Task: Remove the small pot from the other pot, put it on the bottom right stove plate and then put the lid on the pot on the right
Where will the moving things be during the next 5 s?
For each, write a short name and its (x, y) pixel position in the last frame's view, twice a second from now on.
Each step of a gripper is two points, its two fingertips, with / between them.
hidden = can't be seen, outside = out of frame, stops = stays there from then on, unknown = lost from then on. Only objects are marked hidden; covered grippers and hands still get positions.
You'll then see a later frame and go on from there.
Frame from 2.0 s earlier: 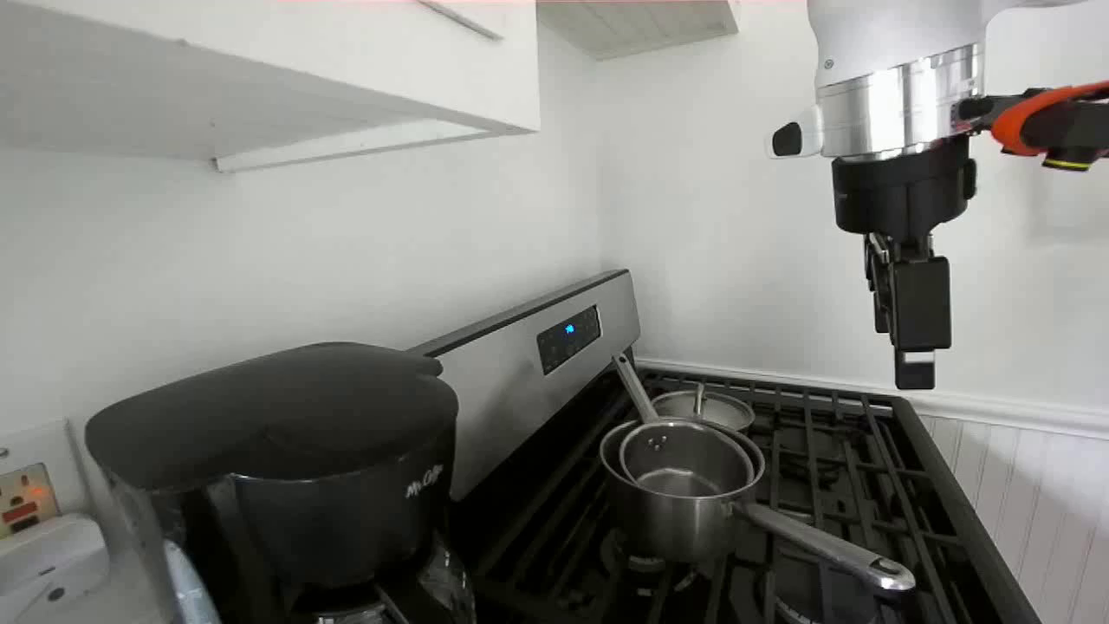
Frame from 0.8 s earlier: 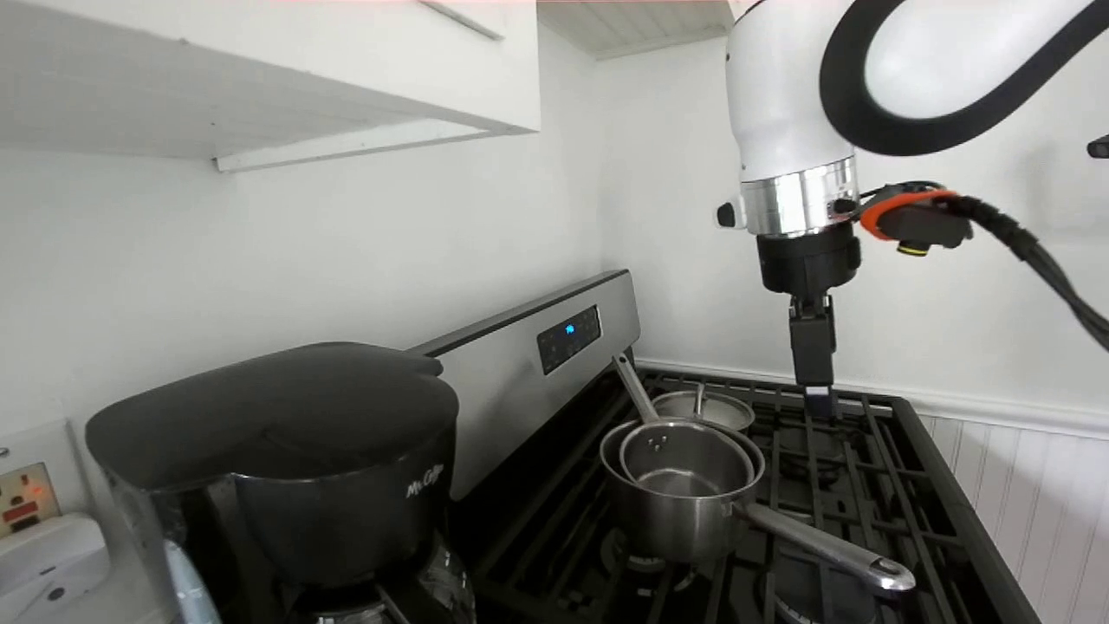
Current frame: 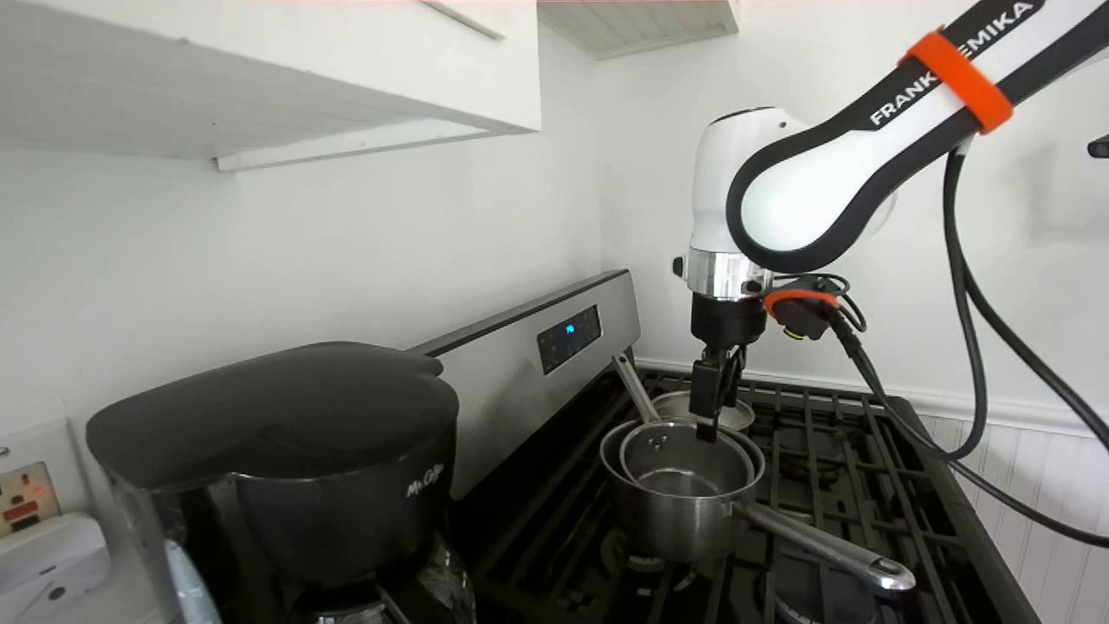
small steel saucepan: (684, 466) (684, 466) (683, 466) (681, 466) (679, 466) (680, 462) (683, 449) (689, 418) (695, 387) (730, 370) (769, 380)
gripper: (725, 406)/(706, 439) (708, 425)/(684, 453) (702, 438)/(685, 458) (699, 439)/(695, 444) (699, 440)/(697, 442) (699, 440)/(697, 442) (703, 430)/(701, 432) (708, 402)/(706, 404) (724, 364)/(721, 365) (767, 349)/(764, 349) (813, 359)/(809, 359)

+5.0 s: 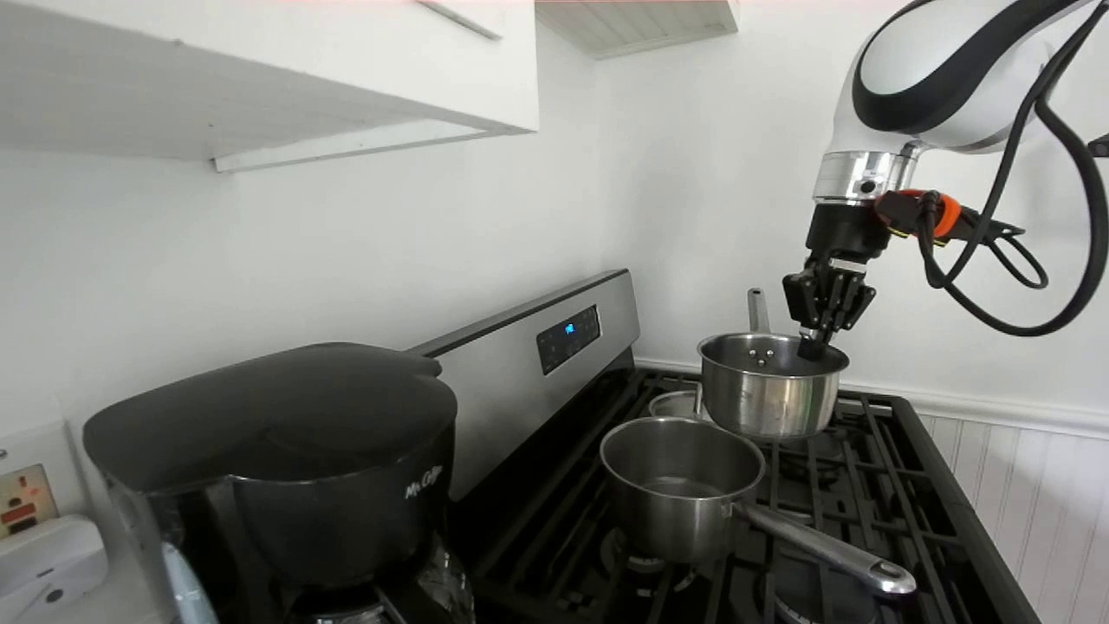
small steel saucepan: (769, 380) (763, 387) (778, 378) (802, 382) (805, 392) (811, 394) (814, 402) stops
gripper: (813, 359)/(809, 359) (807, 376)/(803, 376) (824, 360)/(819, 359) (852, 369)/(847, 368) (851, 383)/(847, 382) (858, 384)/(853, 383) (861, 394)/(856, 394) (859, 395)/(854, 394) (868, 399)/(840, 396) (868, 374)/(815, 369) (811, 345)/(757, 340)

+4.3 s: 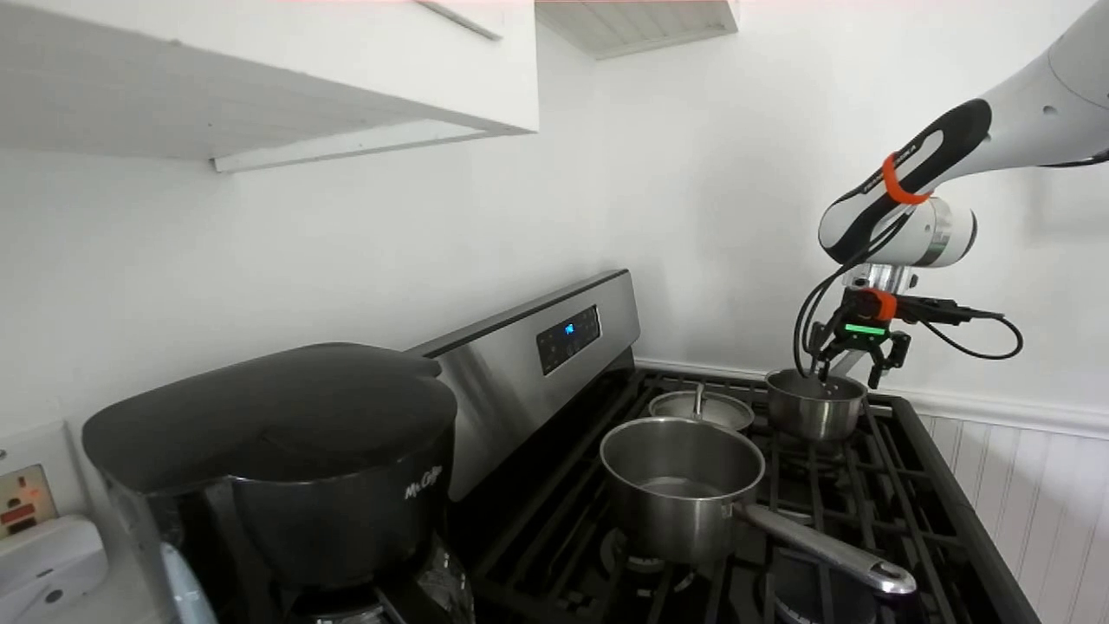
steel pot lid: (700, 411) (700, 411) (700, 411) (700, 411) (700, 411) (700, 411) (700, 411) (698, 410) (693, 409) (691, 396) (694, 363)
gripper: (870, 387)/(825, 382) (837, 349)/(783, 345) (769, 356)/(716, 350) (750, 375)/(699, 365) (743, 384)/(695, 371) (728, 394)/(682, 380) (714, 402)/(676, 388) (697, 403)/(683, 397) (691, 403)/(686, 401) (688, 391)/(683, 389) (688, 357)/(684, 355)

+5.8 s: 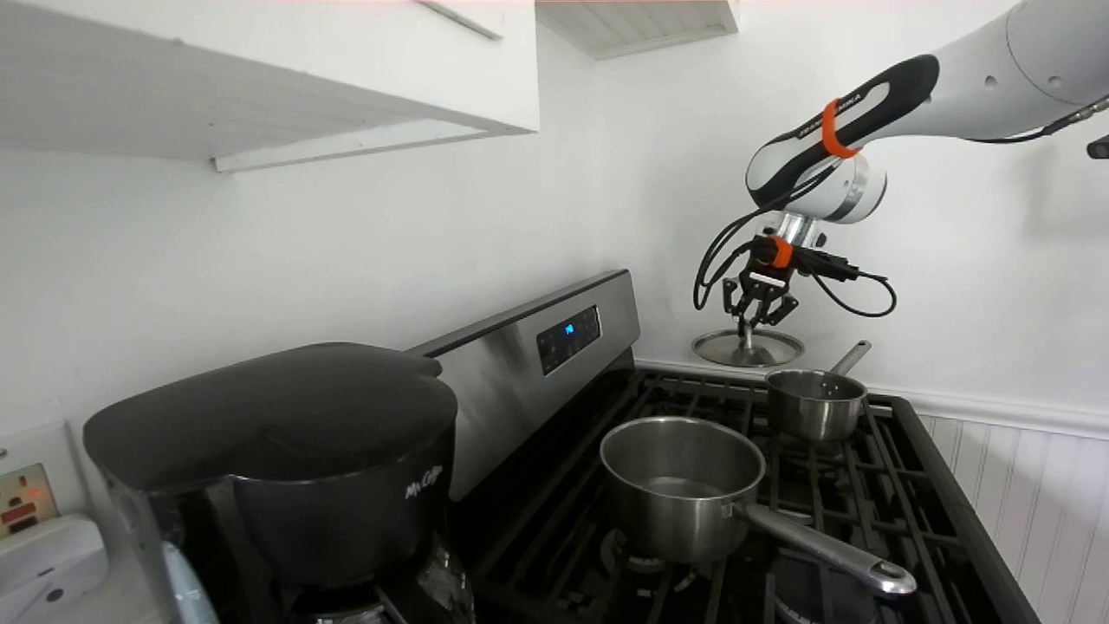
steel pot lid: (747, 347) (779, 356) (803, 368) (815, 375) (820, 377) stops
gripper: (745, 339)/(740, 337) (774, 346)/(769, 344) (800, 360)/(794, 358) (810, 365)/(805, 364) (815, 367)/(809, 366) (818, 371)/(812, 369) (823, 374)/(807, 369) (839, 375)/(797, 363) (846, 373)/(795, 359) (851, 353)/(798, 341) (864, 314)/(806, 309)

